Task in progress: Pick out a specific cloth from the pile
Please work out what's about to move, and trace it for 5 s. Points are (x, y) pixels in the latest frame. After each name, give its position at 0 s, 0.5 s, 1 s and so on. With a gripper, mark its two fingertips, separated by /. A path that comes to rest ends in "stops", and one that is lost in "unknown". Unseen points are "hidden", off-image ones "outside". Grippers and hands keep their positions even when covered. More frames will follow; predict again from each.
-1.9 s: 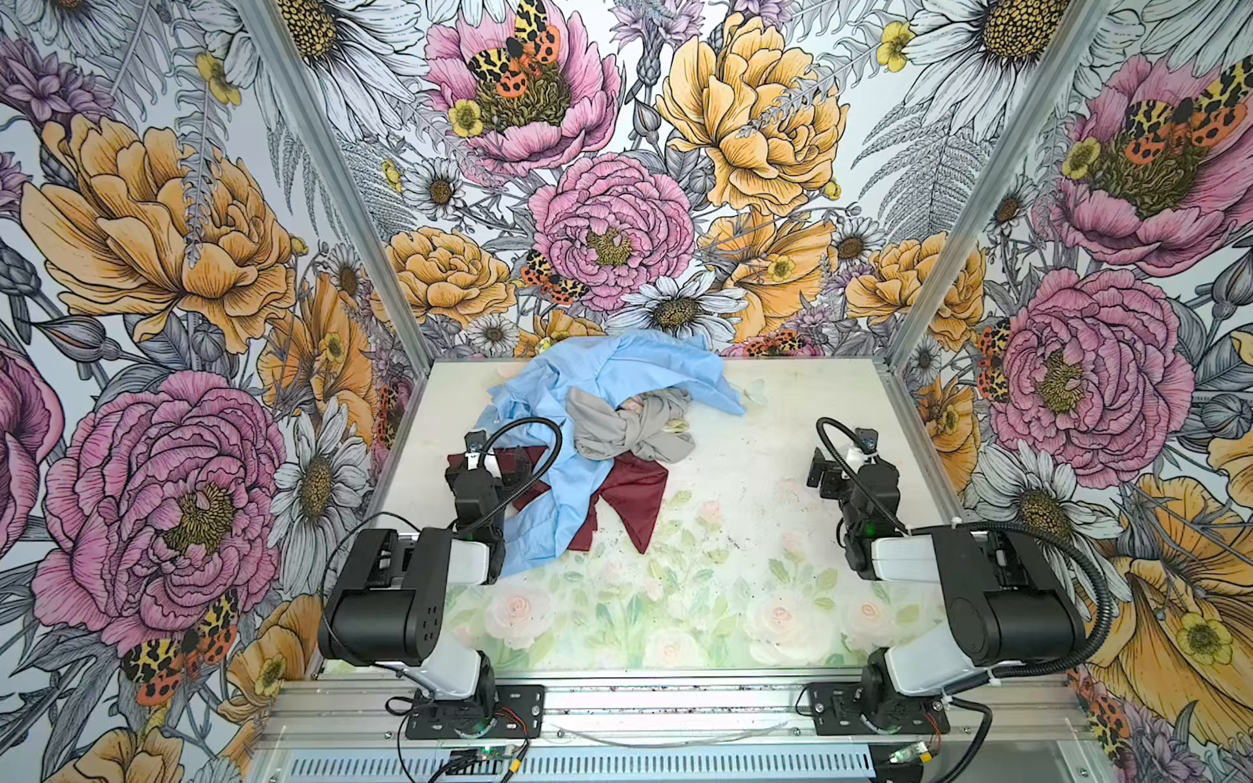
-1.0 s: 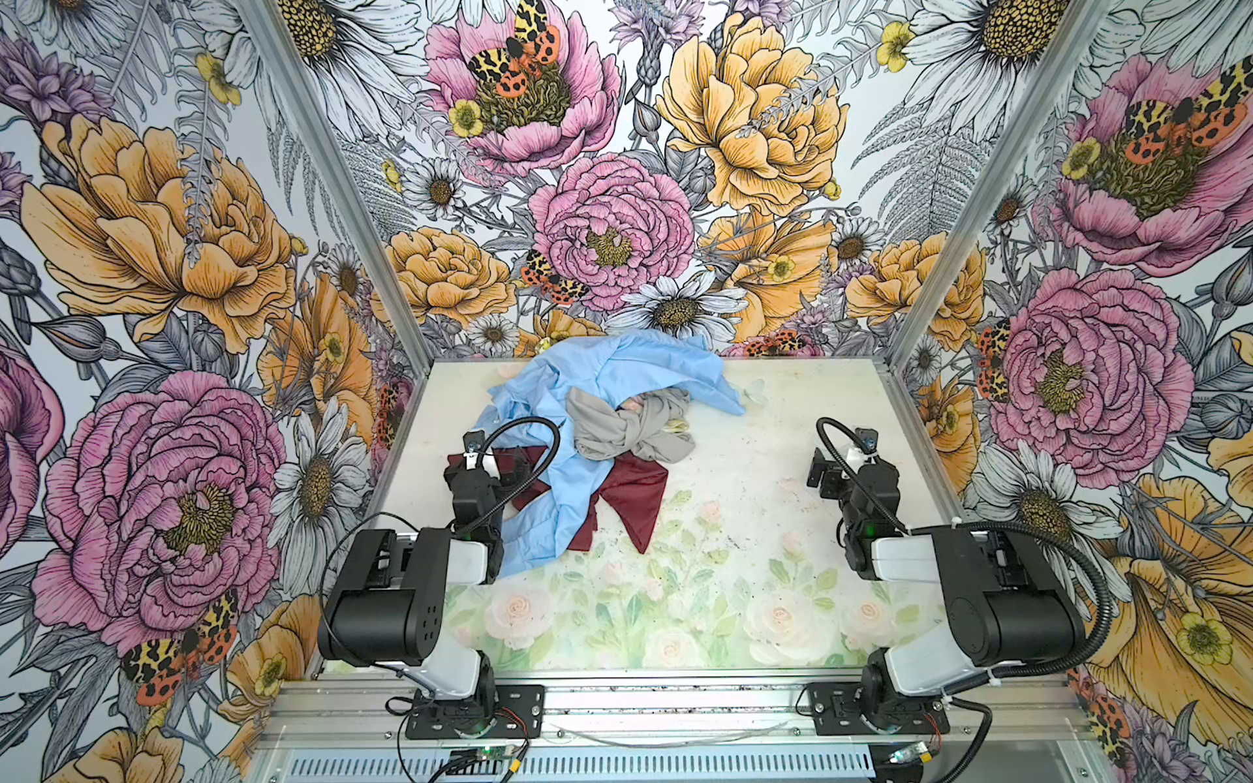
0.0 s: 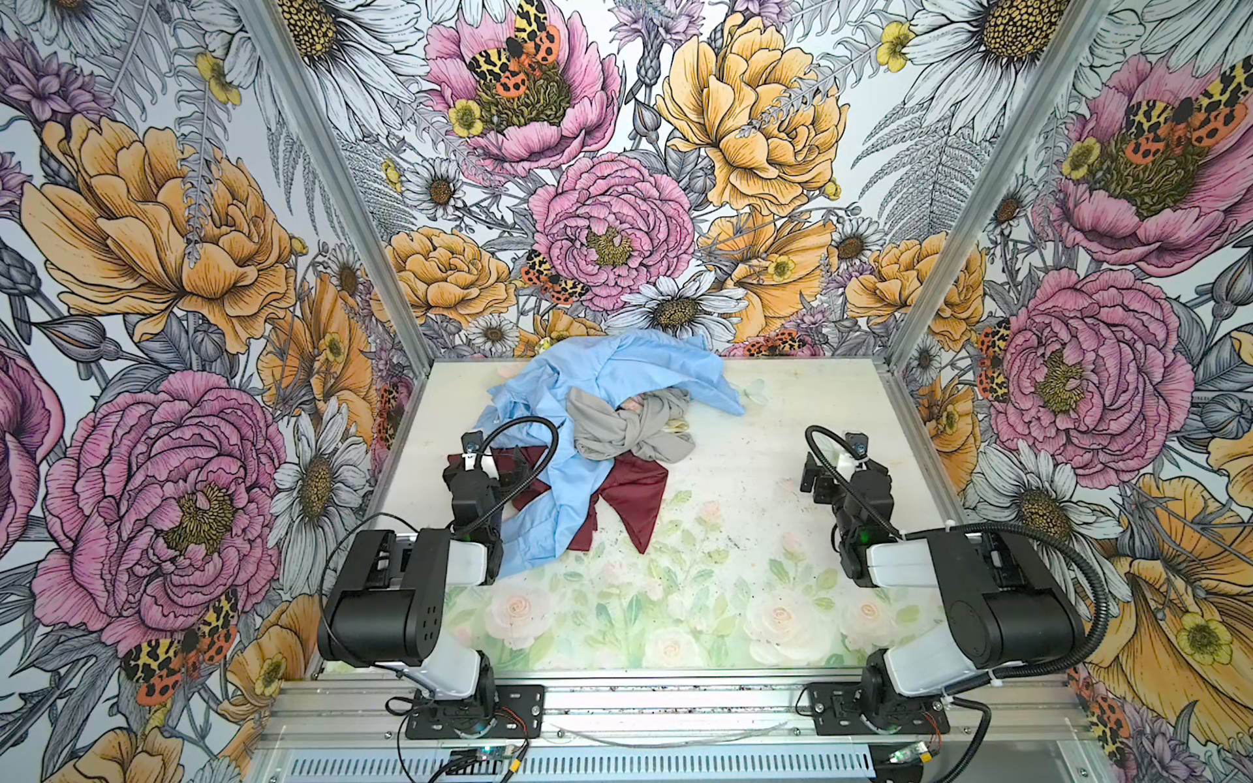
maroon cloth: (583, 489) (583, 489) (583, 489) (583, 489) (583, 489) (583, 489) (581, 487) (580, 485) (574, 481) (602, 452) (614, 411)
robot's left gripper: (468, 456)/(517, 449) (439, 443)/(489, 425) (438, 424)/(483, 398) (508, 427)/(554, 411) (510, 423)/(555, 407) (507, 424)/(552, 407) (503, 422)/(549, 406) (507, 422)/(552, 406) (509, 423)/(554, 408) (501, 423)/(546, 406) (477, 424)/(520, 402)
robot's right gripper: (812, 455)/(862, 458) (799, 453)/(852, 452) (759, 433)/(812, 425) (665, 462)/(707, 463) (640, 487)/(677, 499) (623, 478)/(654, 499) (612, 465)/(633, 488) (617, 471)/(628, 486) (630, 467)/(631, 467) (604, 373)/(606, 373) (589, 257)/(590, 258)

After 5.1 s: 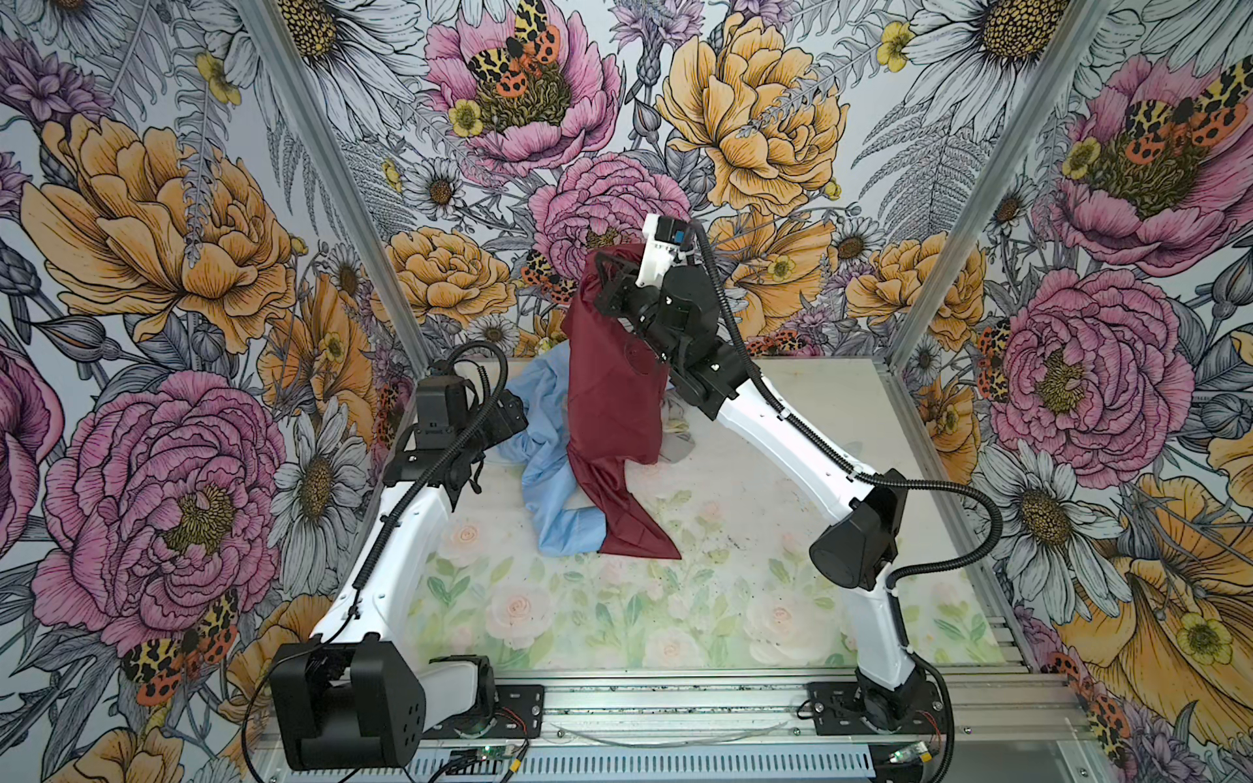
maroon cloth: (615, 399) (641, 408) (674, 418) (658, 429) (666, 437) (675, 445) (700, 430) (751, 392) (828, 349) (899, 326) (914, 316)
robot's left gripper: (477, 424)/(520, 402) (554, 431)/(602, 428) (646, 433)/(651, 434) (651, 350)/(652, 350) (708, 354)/(709, 354) (736, 359)/(737, 359) (693, 369)/(706, 372) (640, 405)/(686, 419) (621, 429)/(667, 445) stops
robot's right gripper: (599, 255)/(601, 256) (668, 277)/(670, 277) (708, 296)/(709, 296) (743, 358)/(744, 358) (692, 415)/(719, 398) (681, 420)/(706, 408) (729, 385)/(732, 385) (795, 333)/(798, 333) (909, 268)/(913, 269) (968, 224)/(972, 226) (973, 205)/(977, 207)

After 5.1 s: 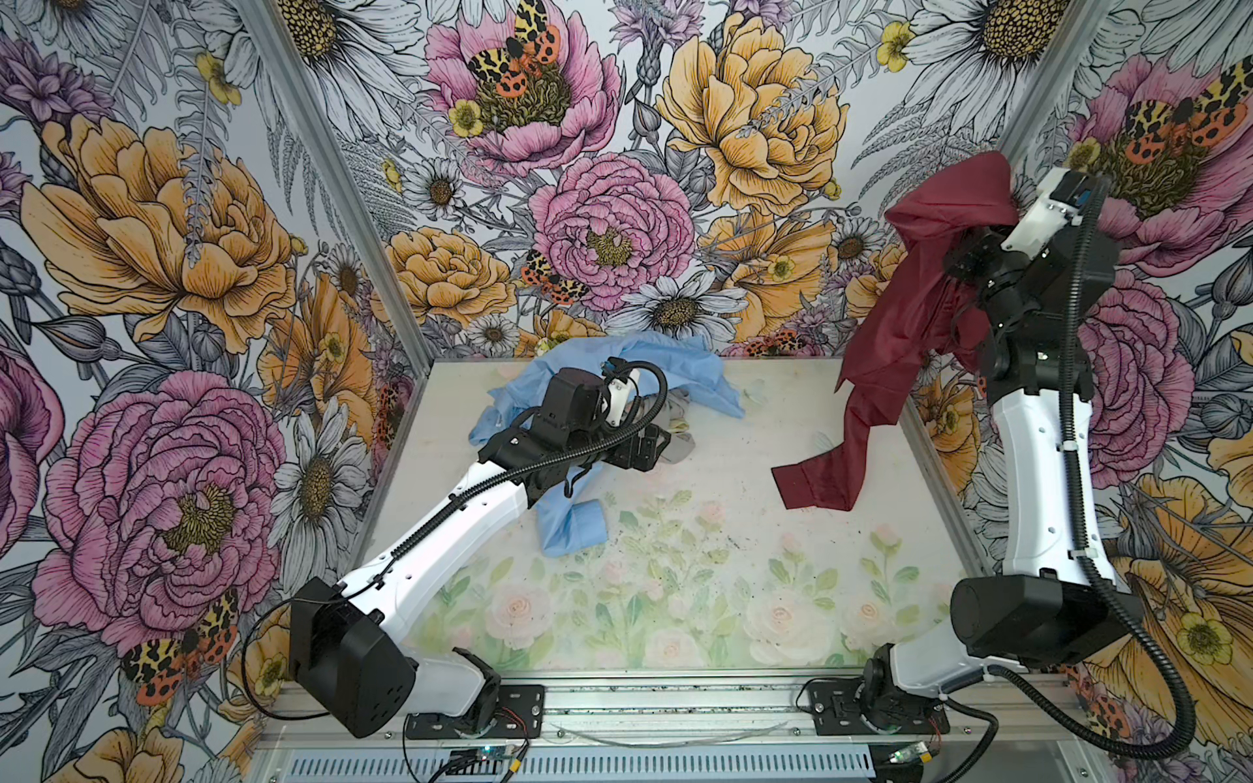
maroon cloth: (914, 315) (866, 419) (827, 498) (829, 511) (836, 511) stops
robot's left gripper: (622, 424)/(668, 438) (620, 431)/(664, 443) (613, 432)/(656, 442) (603, 430)/(647, 438) (595, 430)/(638, 436) (593, 433)/(637, 440) (588, 431)/(634, 438) (506, 421)/(558, 414) (454, 437)/(508, 423) (463, 441)/(515, 432) (468, 457)/(518, 450)
robot's right gripper: (969, 213)/(972, 214) (901, 362)/(904, 363) (848, 458)/(851, 459) (842, 488)/(845, 488) (857, 487)/(860, 487) (856, 478)/(877, 482) (840, 433)/(893, 446) (845, 414)/(901, 424) (839, 431)/(894, 440) (842, 440)/(897, 450) (838, 443)/(892, 452)

